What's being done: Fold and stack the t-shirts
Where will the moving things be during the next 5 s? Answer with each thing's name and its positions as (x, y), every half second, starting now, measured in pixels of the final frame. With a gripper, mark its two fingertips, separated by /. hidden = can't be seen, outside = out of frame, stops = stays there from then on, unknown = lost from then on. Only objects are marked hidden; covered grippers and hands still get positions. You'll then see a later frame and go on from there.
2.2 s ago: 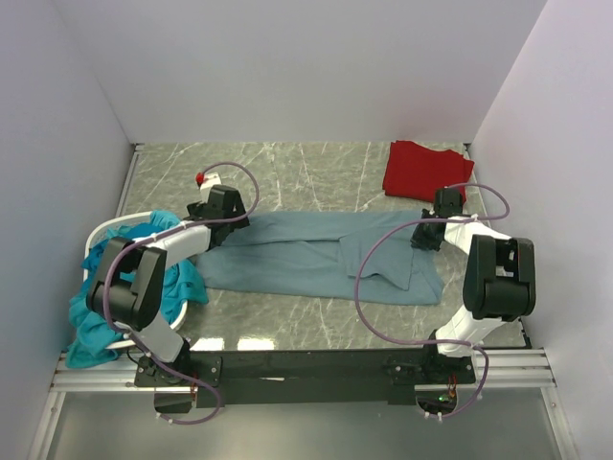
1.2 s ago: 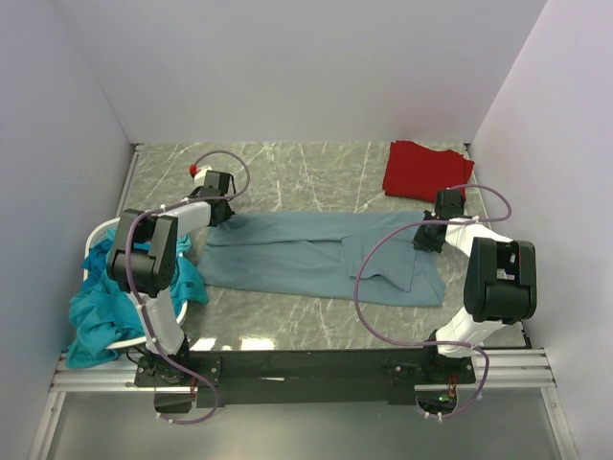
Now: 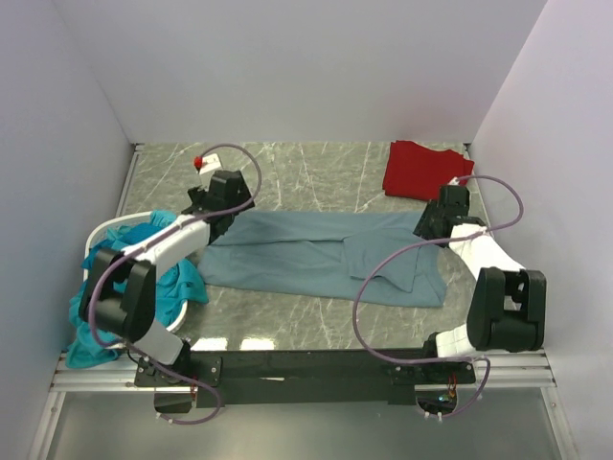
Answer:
grey-blue t-shirt: (324, 255) (324, 255) (324, 256) (321, 259) (314, 265) (310, 268) (310, 267) (308, 266) stops
robot's left gripper: (214, 208)/(243, 196) (226, 230)/(253, 220) (224, 239)/(250, 226) (225, 260)/(250, 246) (235, 276)/(261, 262) (233, 278)/(260, 265) (236, 266)/(263, 256) (236, 273)/(262, 262) (246, 282)/(272, 273) (251, 298)/(275, 288) (249, 297)/(276, 288)
robot's right gripper: (416, 232)/(430, 238) (382, 229)/(396, 233) (367, 231)/(380, 234) (354, 228)/(366, 230) (333, 227)/(345, 228) (317, 212)/(330, 213) (332, 219)/(346, 219) (334, 241)/(346, 242) (309, 217)/(320, 218) (300, 207)/(311, 208) (310, 205)/(321, 206)

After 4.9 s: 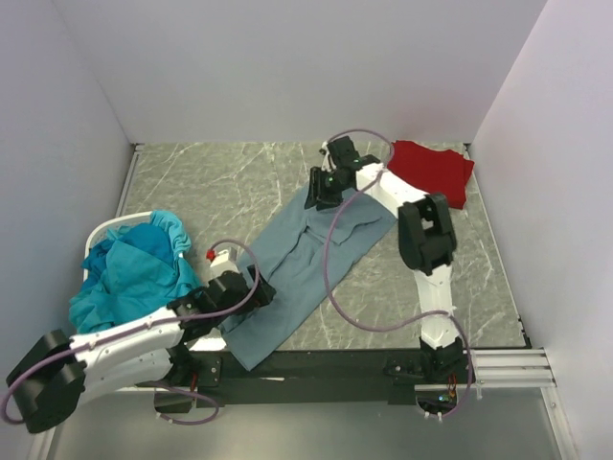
robot's left gripper: (249, 299)/(274, 290) (249, 294)/(276, 286) (258, 297)/(285, 294) (272, 313)/(295, 312) (291, 324)/(312, 325) (278, 313)/(301, 313) (248, 313)/(275, 310) (242, 319)/(268, 316) (247, 333)/(273, 332) (247, 346)/(272, 347) (250, 352)/(268, 352)
robot's right gripper: (305, 207)/(317, 208) (336, 221)/(349, 223) (336, 220)/(348, 221) (310, 206)/(322, 207) (302, 201)/(315, 203) (306, 197)/(320, 198) (318, 243)/(334, 242) (338, 309)/(352, 307) (344, 355)/(358, 352) (339, 369)/(351, 366) (344, 369)/(347, 369)

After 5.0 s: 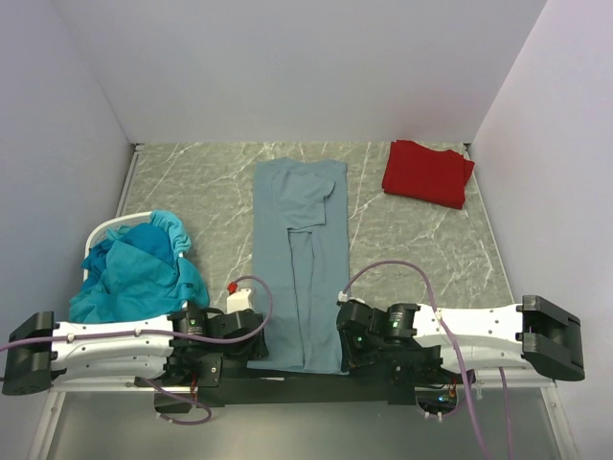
grey-blue t-shirt: (302, 266) (302, 266) (302, 266) (301, 261) (301, 252) (301, 240) (301, 232) (302, 226) stops
robot's left gripper: (251, 353)/(268, 353) (255, 365)/(266, 364) (262, 368)/(262, 368) (267, 361)/(267, 361) (277, 332)/(277, 332) (268, 296)/(268, 296) (264, 266)/(264, 266) (269, 248)/(269, 248) (254, 234)/(279, 226) (243, 250)/(267, 243) (241, 273)/(263, 265)
robot's right gripper: (344, 369)/(347, 369) (345, 369)/(348, 368) (345, 368)/(347, 367) (349, 357)/(350, 357) (335, 326)/(336, 326) (329, 285)/(330, 285) (332, 252)/(333, 252) (336, 237)/(337, 237) (329, 222)/(345, 222) (341, 243)/(358, 243) (341, 262)/(355, 262)

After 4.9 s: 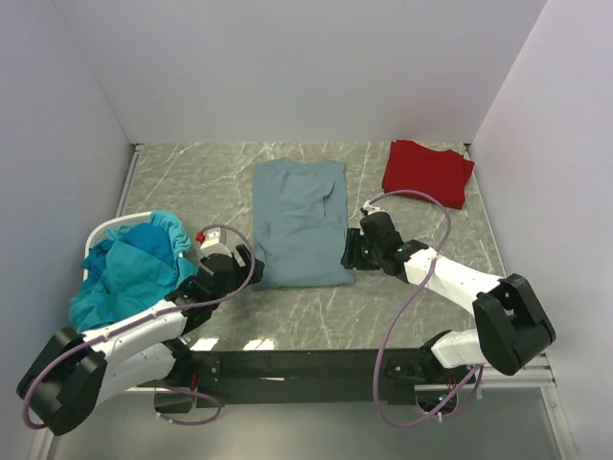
grey-blue t-shirt: (302, 224) (302, 224) (302, 224) (301, 225) (300, 226) (298, 228) (297, 229) (296, 230) (296, 230) (297, 233) (301, 237)
robot's left gripper: (241, 270)/(263, 263) (243, 279)/(265, 272) (245, 278)/(267, 271) (250, 280)/(267, 276) (251, 284)/(262, 280) (256, 283)/(256, 283) (254, 289)/(254, 289) (249, 293)/(257, 289) (247, 295)/(254, 292) (255, 296)/(255, 296) (253, 294)/(253, 294)
robot's right gripper: (342, 261)/(356, 262) (344, 275)/(358, 275) (344, 280)/(352, 281) (344, 281)/(349, 281) (343, 280)/(347, 280) (345, 280)/(345, 280) (346, 282)/(346, 282) (347, 282)/(347, 282) (346, 282)/(346, 282) (347, 284)/(347, 284) (352, 284)/(352, 284)

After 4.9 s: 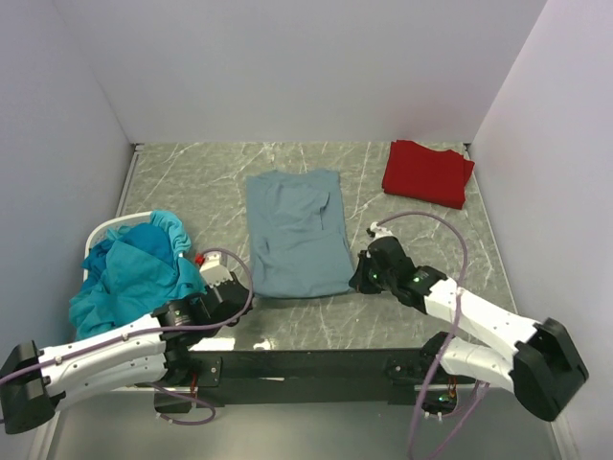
grey-blue t-shirt: (299, 236) (311, 239) (318, 236) (321, 231) (323, 223) (322, 220) stops
robot's left gripper: (253, 293)/(253, 293) (260, 281)/(260, 281) (267, 245)/(267, 245) (271, 224)/(271, 224) (268, 206)/(268, 206) (266, 202)/(266, 202) (248, 204)/(270, 196) (258, 228)/(278, 222) (264, 229)/(279, 224) (270, 227)/(278, 225) (276, 225)/(276, 225)
robot's right gripper: (351, 283)/(351, 283) (369, 272)/(369, 272) (367, 230)/(367, 230) (370, 200)/(370, 200) (361, 178)/(361, 178) (352, 177)/(352, 177) (346, 179)/(369, 182) (351, 208)/(372, 212) (356, 208)/(373, 215) (352, 206)/(367, 213) (334, 212)/(348, 216)

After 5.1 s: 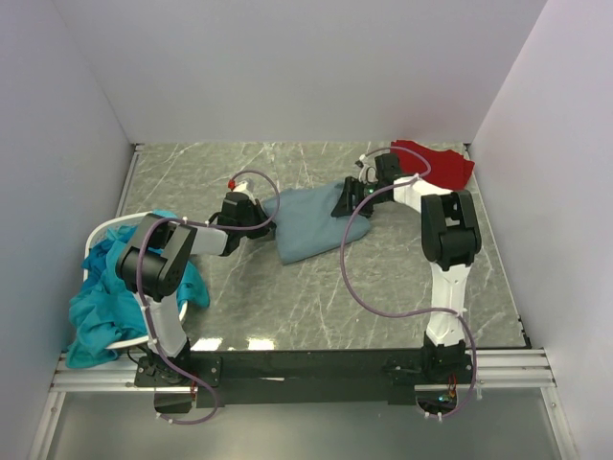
grey-blue t-shirt: (317, 220) (321, 219) (347, 196) (373, 171) (383, 163) (393, 159) (402, 150) (413, 152) (426, 165) (431, 172) (431, 172)
robot's left gripper: (276, 225)/(276, 225) (266, 226)/(285, 220) (258, 228)/(281, 221) (255, 230)/(278, 222) (257, 226)/(280, 218) (258, 225)/(280, 217) (259, 224)/(281, 217) (259, 224)/(281, 217) (256, 232)/(279, 225) (250, 215)/(275, 208) (221, 213)/(248, 205)
robot's right gripper: (332, 215)/(343, 218) (344, 216)/(345, 216) (370, 175)/(373, 175) (391, 154)/(393, 154) (403, 146)/(405, 146) (407, 142)/(409, 142) (416, 131)/(419, 130) (432, 133)/(435, 133) (433, 151)/(458, 151) (423, 156)/(454, 160) (369, 206)/(399, 206)

